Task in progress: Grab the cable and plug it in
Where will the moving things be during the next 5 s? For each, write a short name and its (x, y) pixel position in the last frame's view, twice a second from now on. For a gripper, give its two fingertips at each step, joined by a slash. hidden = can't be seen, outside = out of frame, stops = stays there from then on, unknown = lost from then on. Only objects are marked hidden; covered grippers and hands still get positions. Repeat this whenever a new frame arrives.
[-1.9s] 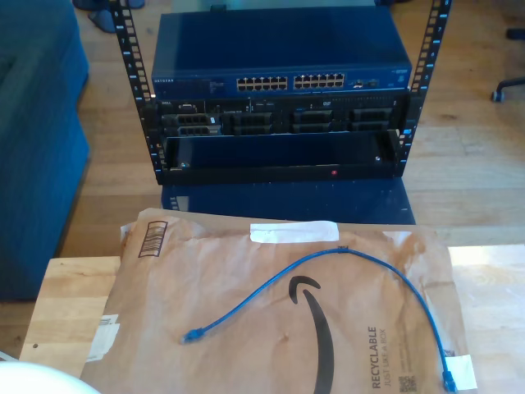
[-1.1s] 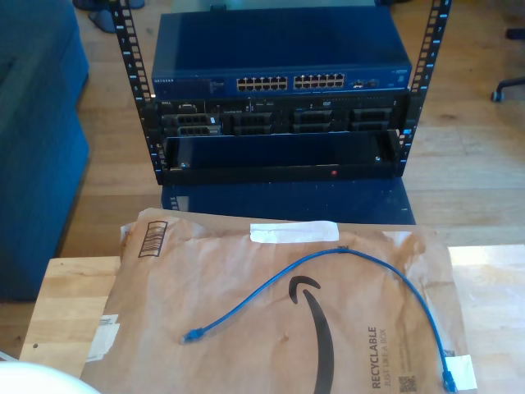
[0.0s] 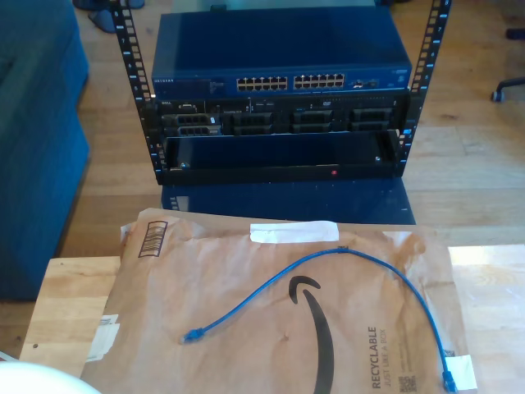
blue ethernet cable: (348, 251) (348, 251) (348, 251) (348, 251) (348, 251) (348, 251) (351, 252) (377, 268) (395, 291) (372, 294) (355, 297)
robot's left gripper: outside outside outside outside/(6, 334) (48, 367)/(65, 316) (96, 366)/(106, 318) (106, 366)/(115, 319) (133, 309)/(138, 265) (182, 224)/(189, 181) (192, 235)/(203, 194) (205, 229)/(213, 206)
robot's right gripper: outside outside outside (342, 273)/(364, 327) (239, 267)/(257, 314) (212, 295)/(231, 340) (216, 308)/(225, 330) (264, 273)/(264, 277) (250, 260)/(250, 264) (252, 244)/(252, 248) (247, 238)/(247, 242)

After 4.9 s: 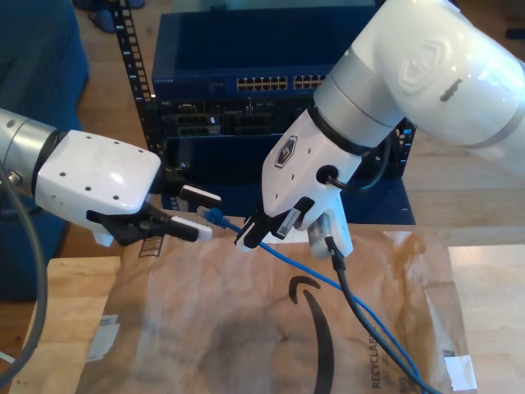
blue ethernet cable: (354, 297) (355, 294) (356, 291) (363, 289) (356, 289) (355, 273) (356, 254) (354, 257) (351, 262) stops
robot's left gripper: (199, 233)/(208, 204) (206, 227)/(213, 203) (208, 224)/(214, 205) (207, 219)/(209, 212) (200, 216)/(201, 213) (185, 185)/(189, 184) (158, 170)/(164, 170) (149, 170)/(155, 170) stops
robot's right gripper: (247, 238)/(246, 242) (254, 231)/(254, 235) (257, 231)/(257, 235) (257, 233)/(257, 237) (261, 173)/(270, 234) (286, 93)/(287, 171) (204, 117)/(215, 199) (180, 135)/(196, 210) (172, 144)/(184, 200) (166, 143)/(176, 191) (165, 144)/(173, 183)

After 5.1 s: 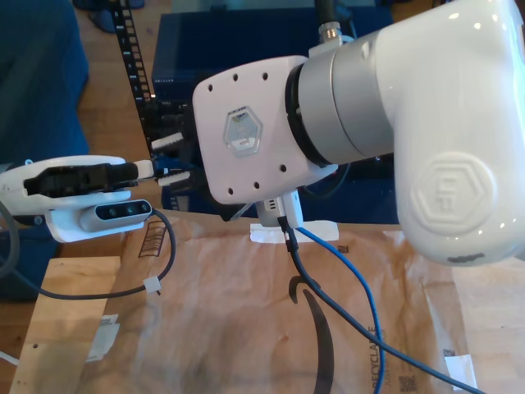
blue ethernet cable: (351, 266) (368, 263) (446, 241) (486, 236) (493, 239) (494, 245) (497, 255) (501, 261) (494, 256) (468, 245) (456, 243)
robot's left gripper: (150, 173)/(156, 173) (113, 171)/(168, 168) (31, 220)/(64, 204) outside/(4, 388) outside outside outside outside outside outside outside
robot's right gripper: (166, 148)/(172, 179) (171, 164)/(173, 175) (313, 89)/(313, 98) (341, 112)/(341, 120) (395, 99)/(394, 107) (397, 104)/(396, 112) (399, 120)/(397, 127) (448, 113)/(446, 120) (415, 117)/(414, 123) (365, 113)/(365, 119) (344, 113)/(344, 118)

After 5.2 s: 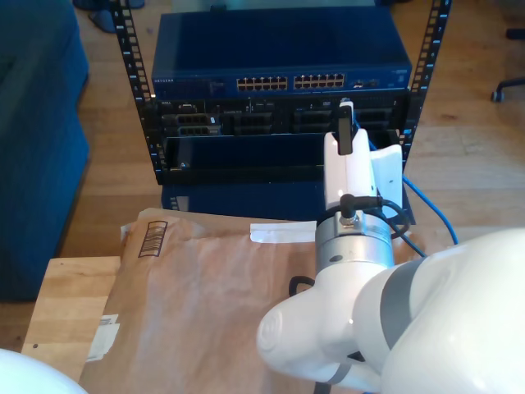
blue ethernet cable: (456, 243) (445, 245) (439, 250) (428, 244) (412, 242) (411, 244) (422, 242) (422, 236) (421, 222) (421, 215) (417, 211)
robot's right gripper: (343, 113)/(344, 118) (315, 129)/(317, 134) (298, 131)/(301, 137) (302, 129)/(305, 134) (279, 123)/(280, 128) (289, 132)/(290, 137) (332, 125)/(333, 129) (349, 133)/(348, 137) (355, 125)/(354, 129) (346, 109)/(345, 113) (343, 97)/(342, 101)

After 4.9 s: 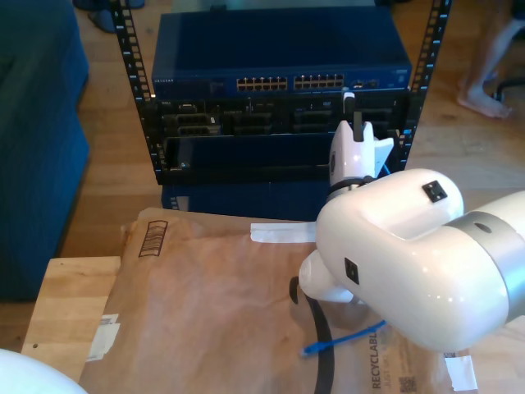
blue ethernet cable: (418, 212) (413, 209) (410, 206) (410, 205) (409, 202) (409, 202) (409, 201) stops
robot's right gripper: (347, 100)/(346, 104) (341, 95)/(340, 99) (342, 89)/(341, 92) (340, 90)/(339, 93) (342, 90)/(341, 94) (342, 89)/(341, 92) (341, 87)/(340, 91) (341, 91)/(340, 95) (344, 89)/(343, 93) (341, 89)/(340, 93) (341, 85)/(340, 89)

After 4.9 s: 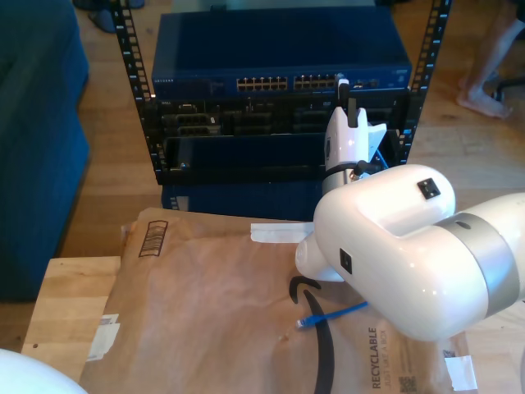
robot's right gripper: (341, 87)/(340, 90) (341, 90)/(340, 93) (341, 89)/(340, 93) (341, 86)/(340, 90) (331, 79)/(330, 83) (333, 87)/(332, 91) (336, 86)/(334, 95) (341, 85)/(340, 91) (340, 84)/(339, 88) (338, 96)/(336, 106) (362, 93)/(359, 113)

